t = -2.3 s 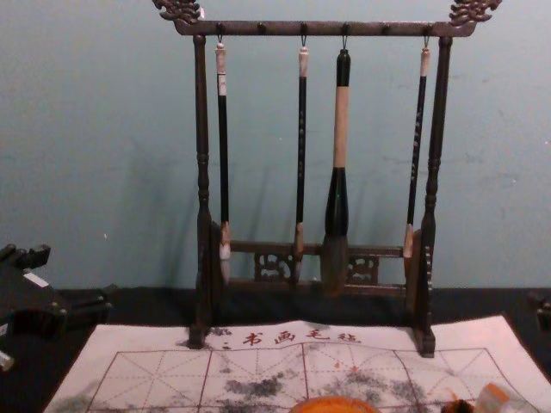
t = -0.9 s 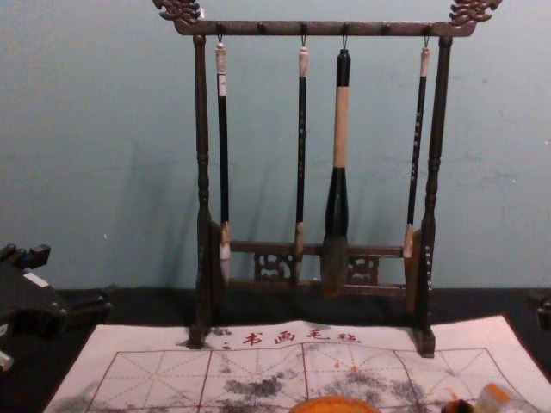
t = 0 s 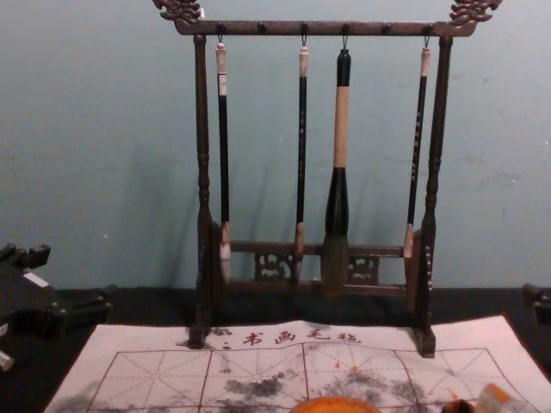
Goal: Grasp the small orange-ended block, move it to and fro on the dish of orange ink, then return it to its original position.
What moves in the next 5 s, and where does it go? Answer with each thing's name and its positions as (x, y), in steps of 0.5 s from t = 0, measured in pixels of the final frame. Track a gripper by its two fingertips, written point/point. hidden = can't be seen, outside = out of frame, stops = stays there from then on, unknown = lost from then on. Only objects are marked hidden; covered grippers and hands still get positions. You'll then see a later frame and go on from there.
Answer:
robot's right gripper: (532, 290)/outside (518, 289)/outside (489, 372)/(538, 326) (480, 406)/(527, 361) outside/(518, 372) outside/(515, 375) outside/(514, 375) outside/(511, 377) (480, 403)/(501, 385) (493, 397)/(498, 393) (493, 397)/(498, 393)

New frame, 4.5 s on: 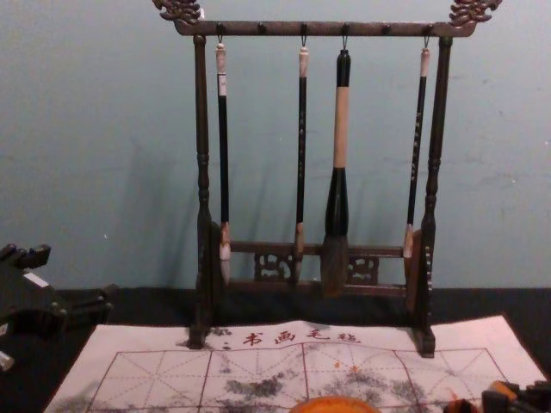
small orange-ended block: (493, 402) (493, 402) (490, 398) (486, 393) (488, 344) (431, 337) (396, 364) (360, 390) (337, 397) (337, 391) (347, 391)
robot's right gripper: (493, 397)/(498, 393) (493, 397)/(498, 393) (489, 396)/(493, 391) (487, 383)/(492, 379) (496, 320)/(501, 316) (437, 313)/(442, 308) (390, 352)/(394, 346) (352, 393)/(355, 386) (331, 399)/(334, 392) (330, 387)/(334, 380) (341, 377)/(344, 370)

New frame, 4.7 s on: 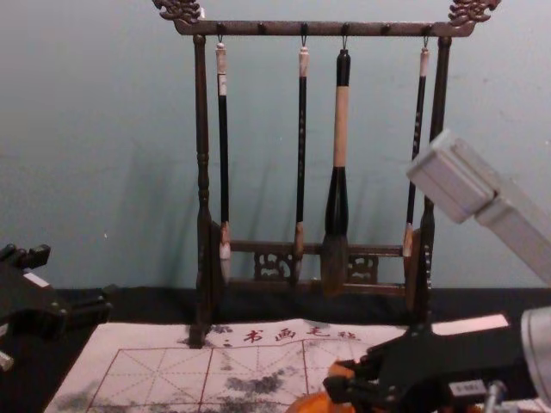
small orange-ended block: (340, 390) (352, 391) (364, 393) (363, 399) (345, 404) (336, 397) (347, 387) (365, 391) (362, 399) (340, 401) (323, 396)
robot's right gripper: (334, 382)/(338, 375) (347, 375)/(351, 369) (362, 382)/(366, 375) (357, 400)/(360, 392) outside/(341, 405) (329, 395)/(333, 387) (339, 373)/(342, 366) (363, 378)/(367, 371) (359, 402)/(362, 394) (331, 409)/(334, 401) (318, 393)/(321, 385)

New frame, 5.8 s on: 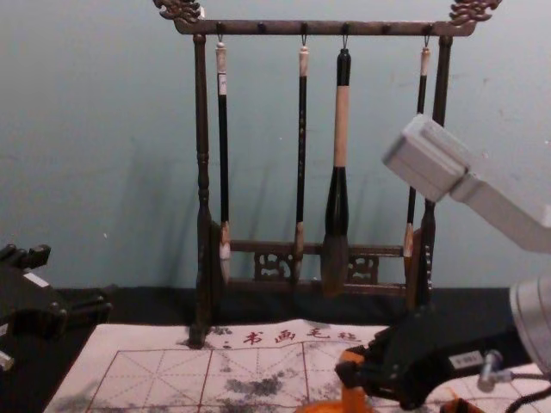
small orange-ended block: (352, 385) (364, 392) (342, 404) (325, 398) (340, 394) (354, 390) (360, 392) (348, 398) (354, 390) (378, 374) (402, 357)
robot's right gripper: (345, 369)/(349, 362) (358, 384)/(361, 377) (336, 411)/(339, 403) (319, 397)/(322, 390) (335, 374)/(339, 367) (349, 370)/(353, 363) (355, 384)/(359, 376) (344, 395)/(347, 388) (322, 398)/(325, 390) (328, 365)/(332, 358) (383, 329)/(388, 323)

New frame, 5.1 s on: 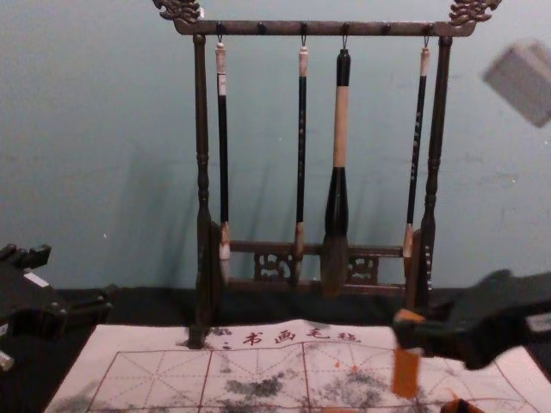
small orange-ended block: (407, 354) (431, 366) (454, 379) (478, 391) (474, 397) (474, 397) (474, 397) (489, 398) (493, 398) stops
robot's right gripper: (403, 329)/(408, 323) (471, 336)/(476, 330) (480, 355)/(485, 349) (472, 382)/(477, 376) (466, 393)/(471, 388) (466, 393)/(470, 387) (466, 393)/(471, 387) (453, 405)/(474, 377) outside/(483, 366) (441, 387)/(486, 337) (499, 279)/outside

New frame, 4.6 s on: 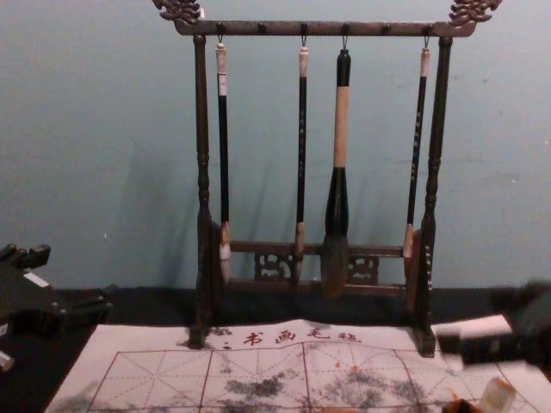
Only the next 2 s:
robot's right gripper: (443, 347)/(492, 302) (517, 297)/outside (549, 358)/outside stops

